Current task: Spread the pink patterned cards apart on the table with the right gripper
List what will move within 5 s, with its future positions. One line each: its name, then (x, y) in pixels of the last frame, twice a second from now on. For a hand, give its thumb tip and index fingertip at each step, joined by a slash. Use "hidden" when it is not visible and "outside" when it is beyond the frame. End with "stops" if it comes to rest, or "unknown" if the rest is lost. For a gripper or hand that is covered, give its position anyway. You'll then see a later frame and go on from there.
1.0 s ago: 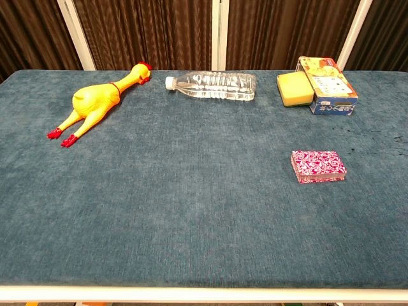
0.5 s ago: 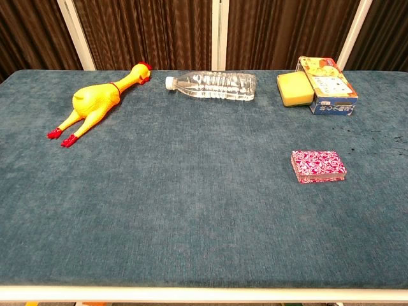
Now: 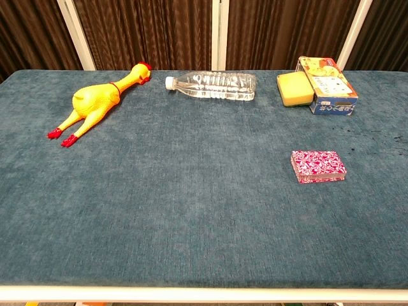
pink patterned card stack: (318, 163) (318, 163) (318, 163) (318, 163) (318, 163) (318, 163) (318, 163) (317, 161) (306, 155) (273, 154) (242, 160)
right robot hand: outside (407, 163)/(389, 128) (353, 170)/(319, 133) (339, 178)/(306, 143) (332, 180)/(301, 147) (330, 180)/(302, 150) (327, 178)/(302, 150) (325, 175)/(302, 148) (315, 169)/(292, 142) (284, 169)/(260, 141) (257, 175)/(229, 145)

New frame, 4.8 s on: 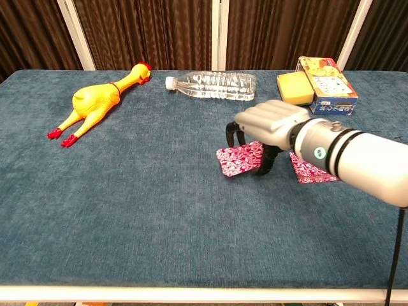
pink patterned card stack: (242, 158) (242, 163) (242, 166) stops
pink patterned card stack: (317, 166) (317, 166) (317, 166) (317, 166) (317, 166) (317, 166) (317, 166) (317, 165) (315, 157) (299, 135) (286, 129)
pink patterned card: hidden hidden hidden hidden hidden hidden hidden hidden (315, 161) (308, 158) (307, 157)
right robot hand: (257, 173)/(231, 146) (257, 178)/(226, 143) (261, 175)/(225, 133) (319, 168)/(283, 132) (331, 174)/(297, 140) (326, 179)/(296, 147) (323, 180)/(296, 151) (321, 178)/(298, 151) (318, 171)/(296, 145) (302, 147)/(282, 123) (288, 142)/(269, 119)

